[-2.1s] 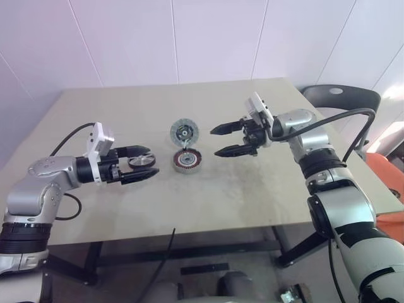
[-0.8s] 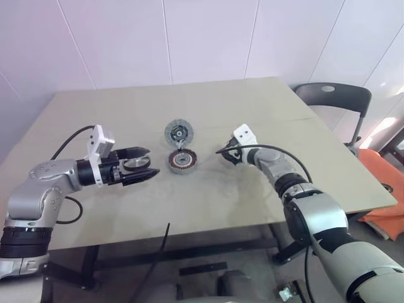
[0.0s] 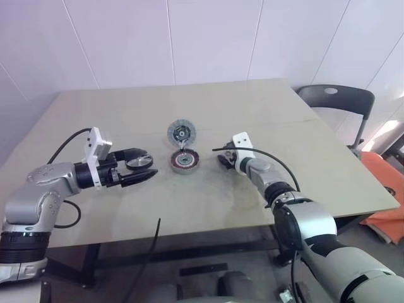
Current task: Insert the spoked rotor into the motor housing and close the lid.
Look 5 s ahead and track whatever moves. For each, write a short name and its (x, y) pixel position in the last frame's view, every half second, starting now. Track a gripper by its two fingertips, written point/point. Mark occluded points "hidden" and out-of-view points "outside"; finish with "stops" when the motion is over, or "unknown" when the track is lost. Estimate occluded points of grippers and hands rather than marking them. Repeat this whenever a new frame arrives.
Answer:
motor housing with hinged lid: (183, 147) (183, 148) (179, 148) (174, 149) (174, 149) (175, 149) (175, 149) (175, 149) (175, 149) (175, 148) (179, 148)
small metal ring: (229, 154) (228, 155) (224, 155) (218, 157) (219, 156) (220, 155) (217, 154) (212, 152) (212, 146) (193, 146) (186, 151)
right gripper: (229, 146)/(218, 157) (231, 147)/(218, 156) (227, 147)/(214, 156) (220, 148)/(207, 158) (220, 149)/(208, 158) (222, 153)/(214, 157) (219, 152)/(212, 155) (214, 150)/(209, 154) (213, 145)/(210, 148) (193, 144)/(191, 150) (187, 148)/(184, 155)

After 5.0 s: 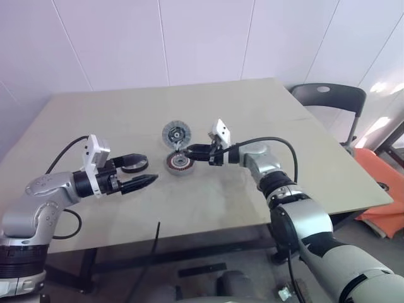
small metal ring: (186, 151) (180, 153) (178, 156) (177, 158) stops
right gripper: (187, 148)/(184, 155) (181, 150)/(179, 155) (179, 153)/(176, 159) (178, 156)/(175, 162) (179, 158)/(176, 164) (179, 158)/(175, 166) (179, 158)/(175, 166) (180, 158)/(176, 167) (181, 158)/(176, 167) (180, 157)/(176, 165) (176, 148)/(173, 154)

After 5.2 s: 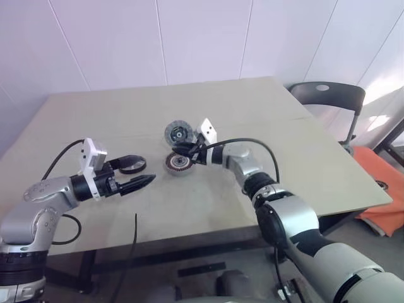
motor housing with hinged lid: (179, 148) (181, 148) (181, 148) (180, 148) (180, 148) (180, 148) (179, 148) (150, 157) (160, 157) stops
small metal ring: (179, 160) (180, 160) (180, 160) (180, 160) (179, 160) (179, 160) (179, 161) (162, 153) (165, 153) stops
left gripper: (143, 158)/(156, 175) (145, 160)/(158, 178) (144, 163)/(158, 180) (144, 165)/(159, 182) (144, 166)/(159, 183) (143, 166)/(158, 183) (143, 167)/(158, 184) (144, 167)/(159, 183) (144, 166)/(159, 183) (142, 162)/(158, 179) (141, 158)/(156, 174)
right gripper: (174, 144)/(172, 150) (179, 150)/(177, 160) (185, 153)/(186, 166) (187, 154)/(191, 170) (186, 155)/(192, 173) (185, 155)/(191, 175) (184, 155)/(191, 176) (182, 157)/(189, 177) (181, 157)/(187, 177) (185, 162)/(184, 179) (185, 162)/(181, 176)

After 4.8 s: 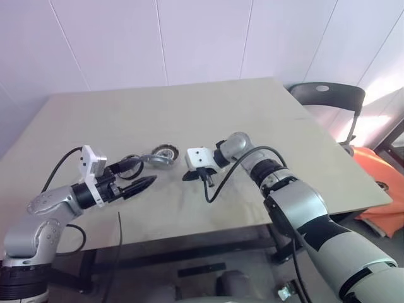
motor housing with hinged lid: (160, 157) (161, 157) (161, 157) (161, 156) (161, 156) (169, 160) (174, 163) (174, 165) (177, 173) (181, 181) (183, 181)
small metal ring: (165, 153) (166, 153) (166, 153) (165, 153) (164, 153) hidden hidden hidden hidden (178, 179) (179, 179)
right gripper: (187, 164)/(182, 180) (181, 159)/(180, 171) (178, 154)/(177, 165) (174, 153)/(170, 162) (171, 157)/(167, 162) (183, 159)/(181, 163) (191, 156)/(190, 161) (191, 154)/(190, 159) (197, 163)/(196, 170) (203, 173)/(202, 181) (208, 176)/(209, 183)

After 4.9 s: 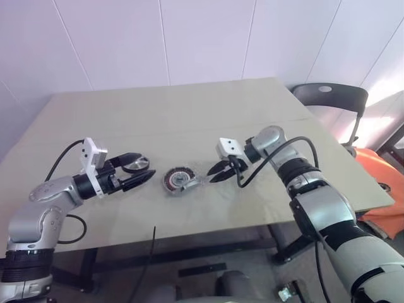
motor housing with hinged lid: (183, 181) (182, 181) (187, 181) (186, 179) (187, 179) (187, 179) (187, 179) (185, 177) (184, 175) stops
small metal ring: (179, 179) (178, 179) (184, 178) (183, 177) (184, 177) (184, 176) (184, 176) (183, 175) (181, 173) (181, 170) (178, 171)
left gripper: (141, 155)/(156, 170) (141, 155)/(156, 171) (141, 157)/(155, 173) (140, 159)/(154, 175) (141, 157)/(155, 173) (143, 154)/(157, 170) (143, 162)/(157, 178) (144, 171)/(156, 187) (144, 173)/(156, 190) (143, 170)/(155, 187) (143, 173)/(154, 191)
right gripper: (207, 175)/(209, 182) (210, 181)/(211, 187) (202, 202)/(203, 207) (188, 197)/(187, 201) (193, 192)/(192, 196) (206, 184)/(206, 187) (197, 188)/(196, 191) (191, 187)/(190, 191) (193, 181)/(192, 183) (205, 167)/(205, 170) (197, 180)/(196, 182)

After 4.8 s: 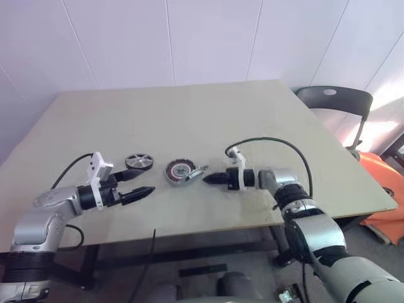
motor housing with hinged lid: (185, 172) (177, 174) (174, 175) (171, 175) (174, 164) (181, 156) (182, 152) stops
small metal ring: (181, 170) (173, 172) (170, 173) (167, 173) (169, 163) (175, 162) (175, 162) (173, 163) (175, 162) stops
left gripper: (143, 170)/(155, 187) (143, 176)/(153, 196) (141, 175)/(151, 195) (140, 175)/(150, 194) (138, 173)/(149, 191) (139, 172)/(150, 190) (140, 171)/(150, 189) (140, 170)/(150, 188) stops
right gripper: (203, 178)/(203, 180) (187, 184)/(186, 186) (177, 185)/(176, 187) (169, 186)/(168, 188) (174, 172)/(174, 175) (185, 161)/(184, 163) (188, 156)/(187, 159) (186, 158)/(185, 161) (186, 155)/(184, 158) (198, 163)/(197, 165) (197, 157)/(196, 159)

